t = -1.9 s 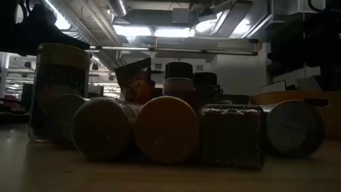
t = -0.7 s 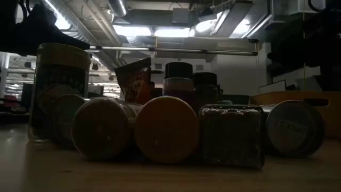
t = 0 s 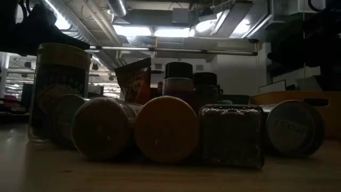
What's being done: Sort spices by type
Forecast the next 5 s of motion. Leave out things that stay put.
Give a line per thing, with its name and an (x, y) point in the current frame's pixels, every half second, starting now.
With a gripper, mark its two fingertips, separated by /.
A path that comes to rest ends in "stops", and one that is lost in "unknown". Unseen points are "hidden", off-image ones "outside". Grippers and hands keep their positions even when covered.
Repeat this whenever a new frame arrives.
robot's right gripper: (277, 50)/(268, 56) (278, 50)/(269, 56) (278, 28)/(269, 37) (270, 26)/(262, 36) (255, 17)/(246, 31) (236, 30)/(229, 41) (249, 52)/(239, 63) (239, 75)/(229, 80) (228, 97)/(220, 101) (219, 99)/(210, 104) (218, 89)/(209, 95)

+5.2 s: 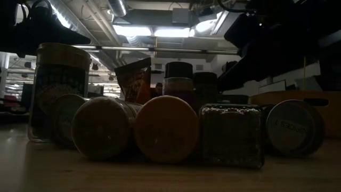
green spice jar with black cap: (205, 103) (205, 103) (205, 103) (211, 88) (220, 63) (222, 54) (220, 75) (216, 100) hidden hidden hidden
robot's right gripper: (218, 84)/(209, 90) (211, 83)/(204, 89) (199, 86)/(194, 91) (196, 88)/(192, 93) (210, 49)/(205, 59) (211, 31)/(210, 36) (214, 71)/(213, 74) (215, 95)/(213, 96) (215, 95)/(213, 97) (217, 88)/(214, 91) (218, 67)/(211, 78)

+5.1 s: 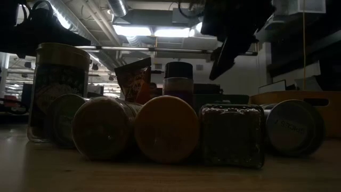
dark spice can with yellow lid: (287, 128) (287, 128) (287, 128) (287, 128) (294, 128) (300, 112) (298, 69) (293, 54) (288, 71) (284, 84) (279, 97)
robot's left gripper: (91, 61)/(90, 45) (91, 64)/(91, 42) (91, 63)/(91, 43) (91, 64)/(91, 43) (91, 65)/(91, 45) (92, 67)/(92, 48) (92, 72)/(93, 53) stops
robot's right gripper: (220, 65)/(213, 77) (242, 49)/(244, 72) (261, 59)/(273, 78) (243, 85)/(274, 102) (246, 124)/(282, 135) (258, 133)/(285, 141) (263, 69)/(285, 84) (269, 64)/(277, 69) (272, 72)/(271, 73) (269, 89)/(278, 89) (259, 98)/(272, 99)

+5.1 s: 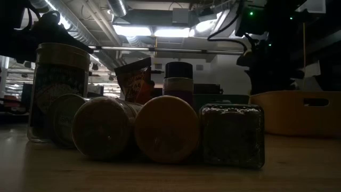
dark spice can with yellow lid: (278, 100) (278, 101) (277, 101) (274, 102) (273, 102) (272, 103) (270, 104) stops
robot's left gripper: (91, 73)/(93, 53) (92, 73)/(93, 54) (92, 73)/(93, 54) (92, 73)/(93, 54) (92, 73)/(93, 54) (92, 73)/(93, 54) (92, 73)/(93, 55) (92, 73)/(93, 55) (93, 68)/(93, 51) (92, 60)/(90, 50) (90, 70)/(90, 52)
robot's right gripper: (256, 100)/(270, 101) (256, 100)/(269, 102) (258, 100)/(269, 102) (249, 91)/(258, 93) (251, 91)/(260, 93) (259, 100)/(267, 100) (258, 100)/(265, 100) (256, 94)/(263, 95) stops

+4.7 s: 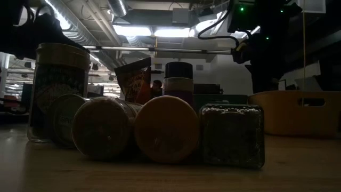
robot's right gripper: (257, 96)/(264, 97) (257, 96)/(264, 97) (258, 96)/(265, 97) (256, 83)/(264, 89) (219, 44)/(226, 62) (209, 36)/(204, 57) (209, 41)/(203, 58) (192, 29)/(208, 63) (203, 36)/(214, 59) (176, 51)/(196, 72) (162, 70)/(187, 81)

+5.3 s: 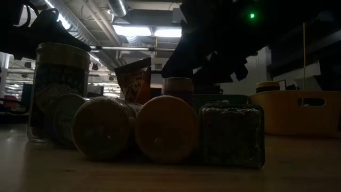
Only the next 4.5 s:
purple-label spice jar with black cap: (178, 100) (183, 95) (194, 61) (206, 52) (216, 74) (215, 95) hidden hidden hidden hidden
jar with orange lid: (167, 129) (166, 129) (162, 131) stops
robot's right gripper: (163, 75)/(187, 83) (167, 77)/(180, 82) (179, 40)/(189, 52) (191, 23)/(197, 30) (206, 61)/(209, 62) (207, 87)/(208, 86) (209, 98)/(210, 95) (210, 97)/(210, 94) (210, 88)/(209, 90) (195, 55)/(195, 58)

